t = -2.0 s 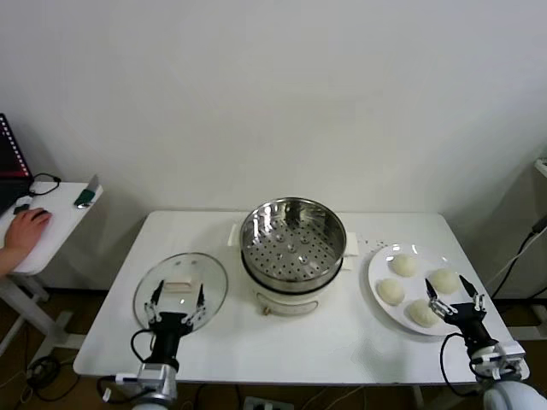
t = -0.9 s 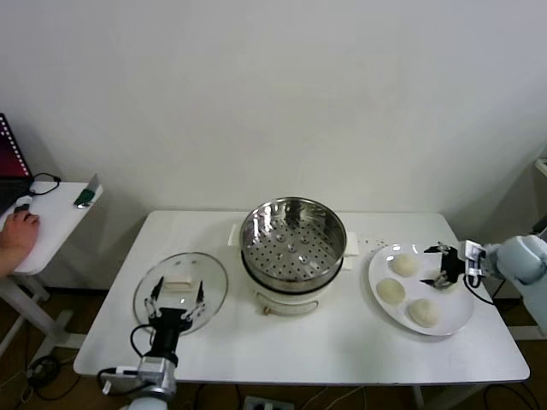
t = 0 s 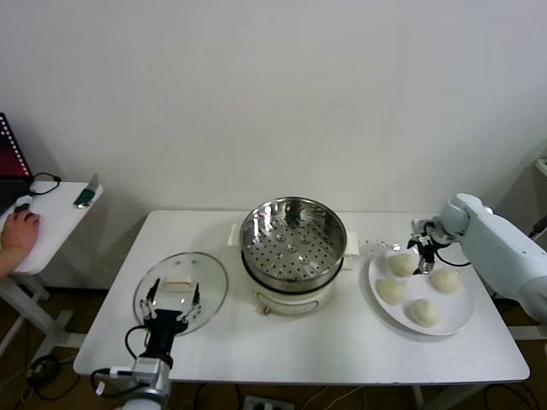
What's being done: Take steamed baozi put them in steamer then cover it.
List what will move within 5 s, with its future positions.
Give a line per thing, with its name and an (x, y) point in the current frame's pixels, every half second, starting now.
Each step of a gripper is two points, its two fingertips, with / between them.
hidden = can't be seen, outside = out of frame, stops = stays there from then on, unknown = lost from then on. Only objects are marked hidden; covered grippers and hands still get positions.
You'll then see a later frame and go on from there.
white baozi: (403, 265) (403, 265) (403, 265) (392, 237) (379, 202) (326, 197) (297, 216) (293, 228) stops
robot's left gripper: (158, 278)/(196, 282) (156, 278)/(194, 282) (155, 278)/(193, 282) (156, 281)/(193, 286) (157, 286)/(195, 291) (155, 289)/(193, 294) (153, 291)/(191, 296) (152, 293)/(190, 298) (149, 293)/(188, 297) (149, 290)/(189, 295) (150, 289)/(190, 293)
robot's right gripper: (410, 250)/(415, 276) (406, 253)/(412, 278) (406, 256)/(412, 277) (404, 235)/(413, 256) (363, 184)/(380, 204) (304, 193)/(328, 205) (284, 218)/(309, 222) (282, 225)/(309, 229) (286, 215)/(315, 221) (335, 199)/(357, 222) (398, 241)/(409, 269)

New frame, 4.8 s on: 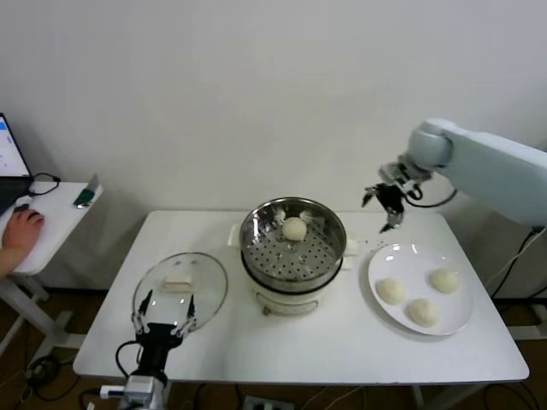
white baozi: (391, 291) (391, 291) (391, 291) (390, 291) (388, 277) (387, 243) (334, 220) (290, 208) (276, 237) (270, 249) (270, 250)
robot's left gripper: (150, 290)/(190, 294) (146, 292)/(186, 295) (143, 299)/(183, 303) (142, 300)/(182, 303) (142, 300)/(181, 303) (148, 299)/(188, 304) (159, 296)/(199, 302) (162, 293)/(202, 300) (160, 292)/(199, 300) stops
robot's right gripper: (381, 219)/(395, 247) (404, 269)/(413, 297) (395, 280)/(402, 307) (390, 279)/(396, 305) (393, 278)/(398, 301) (385, 221)/(389, 243) (328, 183)/(332, 206) (282, 210)/(287, 232) (271, 237)/(276, 259) (272, 237)/(278, 262) (306, 213)/(314, 239)

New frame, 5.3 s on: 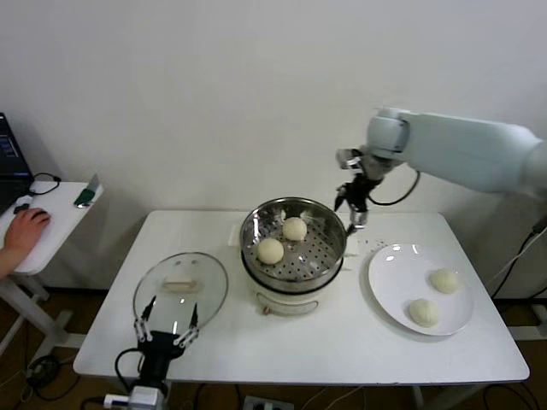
white baozi: (423, 313) (423, 313) (423, 313) (423, 313) (422, 313) (421, 304) (397, 241) (364, 240) (329, 254) (301, 266) (301, 267)
robot's left gripper: (154, 296)/(194, 303) (152, 301)/(192, 308) (148, 304)/(188, 310) (149, 305)/(189, 312) (149, 305)/(189, 312) (150, 305)/(189, 313) (158, 303)/(196, 311) (157, 307)/(196, 315) stops
robot's right gripper: (352, 215)/(362, 242) (408, 262)/(420, 291) (424, 293)/(437, 322) (423, 300)/(436, 330) (422, 302)/(433, 327) (419, 291)/(431, 314) (388, 226)/(410, 242) (332, 213)/(359, 220) (295, 253)/(322, 254) (289, 271)/(318, 269) (287, 260)/(320, 259)

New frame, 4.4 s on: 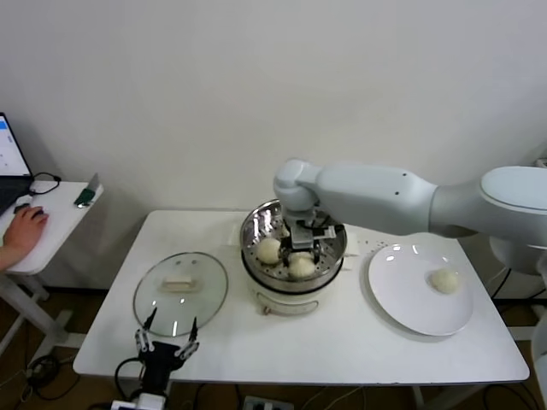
white baozi: (444, 280) (444, 280) (444, 280) (444, 280) (444, 280) (444, 280) (444, 280) (437, 269) (418, 240) (399, 212) (348, 189)
robot's left gripper: (156, 307)/(194, 316) (156, 309)/(194, 317) (157, 305)/(196, 314) (160, 302)/(199, 311) (157, 305)/(196, 314) (155, 307)/(193, 316) (155, 308)/(193, 317) (155, 309)/(193, 318) (157, 309)/(195, 318) (162, 309)/(201, 319) (169, 307)/(208, 317)
robot's right gripper: (291, 269)/(318, 267) (287, 265)/(320, 263) (309, 223)/(341, 234) (388, 216)/(407, 242) (437, 247)/(449, 275) (449, 265)/(460, 292) (445, 268)/(455, 294) (445, 271)/(455, 295) (443, 262)/(452, 284) (404, 205)/(409, 227) (346, 174)/(349, 196)

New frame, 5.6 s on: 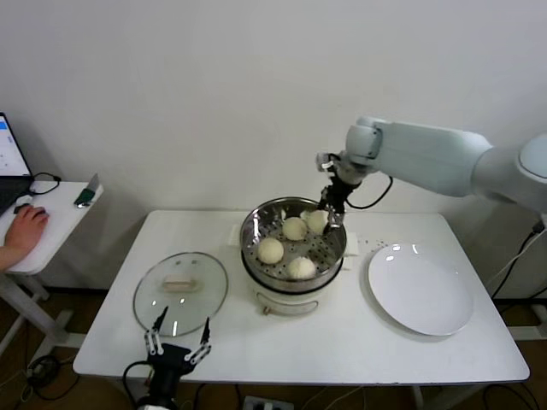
white baozi: (320, 222) (320, 244) stops
robot's left gripper: (167, 306)/(206, 316) (165, 311)/(205, 320) (166, 310)/(206, 320) (167, 309)/(206, 319) (164, 301)/(203, 312) (157, 290)/(197, 300) (151, 284)/(189, 297) (162, 278)/(182, 300) (172, 272)/(179, 294) (175, 265)/(178, 286) (176, 256)/(179, 276)
robot's right gripper: (323, 215)/(327, 237) (323, 234)/(328, 256) (323, 231)/(327, 256) (324, 214)/(326, 240) (332, 187)/(328, 215) (365, 186)/(349, 210) (392, 199)/(366, 214) (432, 236)/(401, 242) (449, 266)/(416, 268) (453, 274)/(420, 276) (449, 280)/(416, 282)

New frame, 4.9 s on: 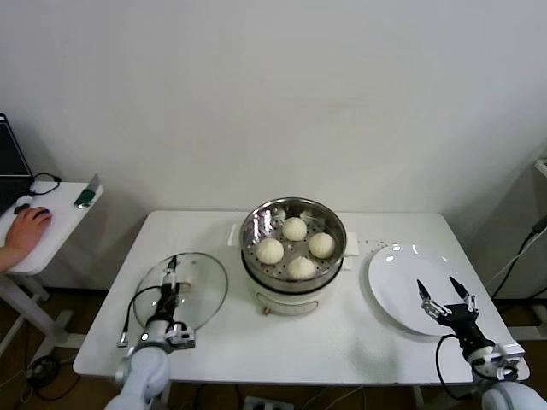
round glass lid: (180, 293) (181, 291) (174, 288) (169, 274) (196, 254) (223, 235) (273, 229) (291, 235) (294, 239) stops
robot's left gripper: (175, 257)/(179, 278) (180, 255)/(183, 270) (177, 259)/(178, 262) (160, 245)/(161, 247) (148, 216)/(149, 218) (214, 196)/(215, 199) (276, 195)/(276, 197) (295, 199)/(295, 202) (297, 203)/(297, 206) stops
robot's right gripper: (451, 279)/(418, 281) (443, 284)/(411, 287) (442, 285)/(409, 288) (444, 282)/(411, 287) (440, 274)/(408, 280) (437, 269)/(406, 276) (444, 270)/(412, 276) stops

